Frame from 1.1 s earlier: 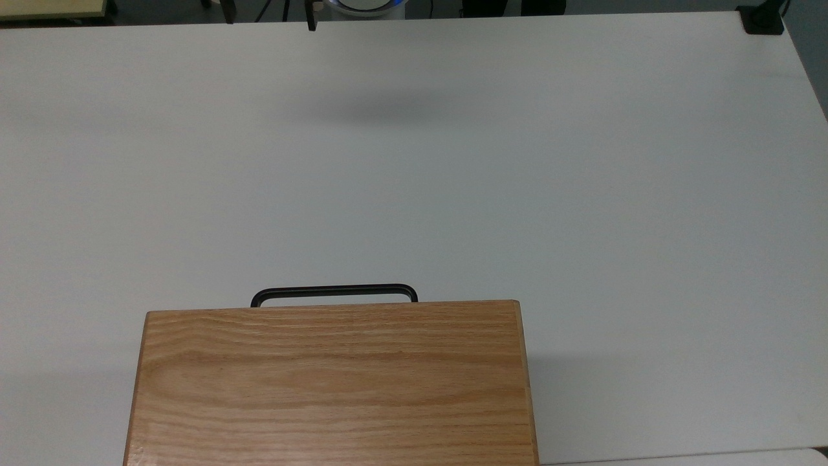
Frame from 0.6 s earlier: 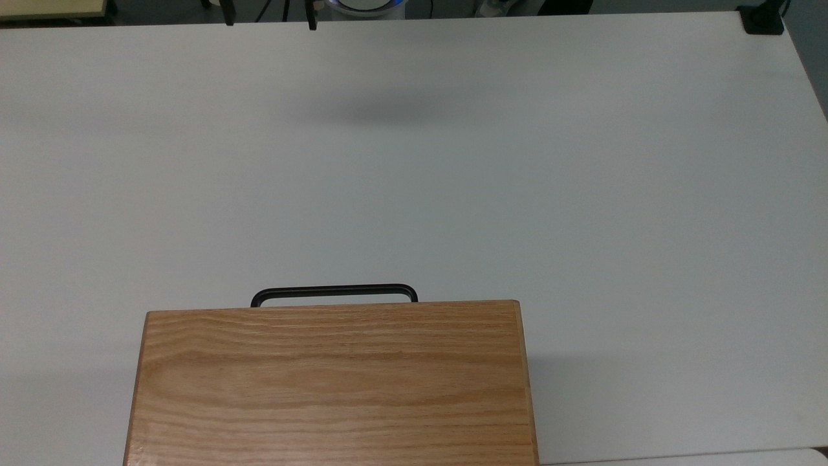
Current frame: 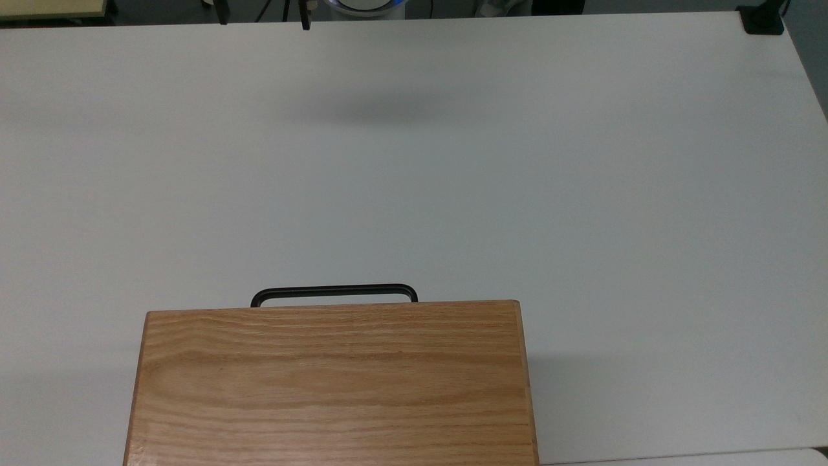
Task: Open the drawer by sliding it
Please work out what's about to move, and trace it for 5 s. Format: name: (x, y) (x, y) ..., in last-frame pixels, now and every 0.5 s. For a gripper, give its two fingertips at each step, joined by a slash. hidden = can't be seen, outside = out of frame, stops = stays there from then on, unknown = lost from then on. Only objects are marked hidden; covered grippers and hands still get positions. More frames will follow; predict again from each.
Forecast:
wooden drawer with black handle: (335, 382) (335, 382) (335, 382) (335, 382) (335, 382) (335, 379) (336, 358) (336, 308) (340, 255) (356, 225) (366, 215)
wooden cabinet: (333, 391) (333, 391) (333, 391) (333, 391) (333, 391) (333, 391) (333, 391) (333, 391) (341, 390) (384, 383) (415, 377)
gripper: (232, 22)/(306, 26) (228, 38)/(297, 54) (279, 118)/(313, 140) (309, 257)/(312, 271) (330, 294)/(334, 307) (331, 301)/(333, 308) (333, 284)/(335, 290) (334, 224)/(338, 231) (334, 170)/(340, 177) (340, 137)/(347, 143) (342, 130)/(351, 135)

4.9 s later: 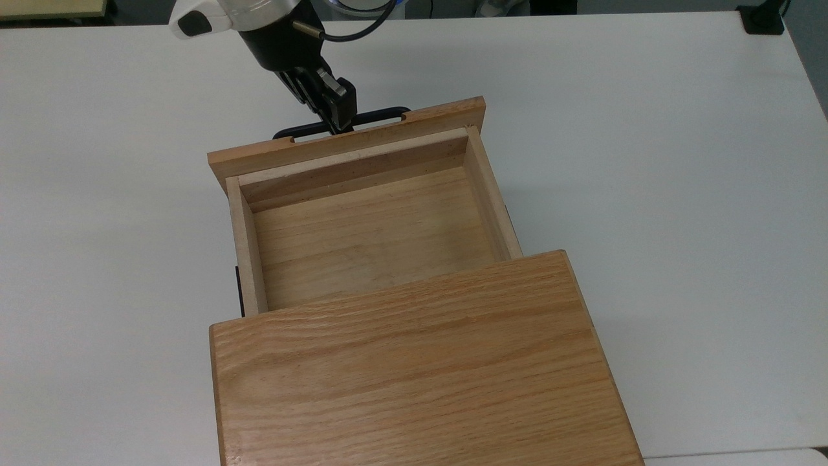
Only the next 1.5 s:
gripper: (342, 131)/(350, 136) (329, 94)/(373, 106) (277, 69)/(333, 89) (240, 15)/(308, 36)

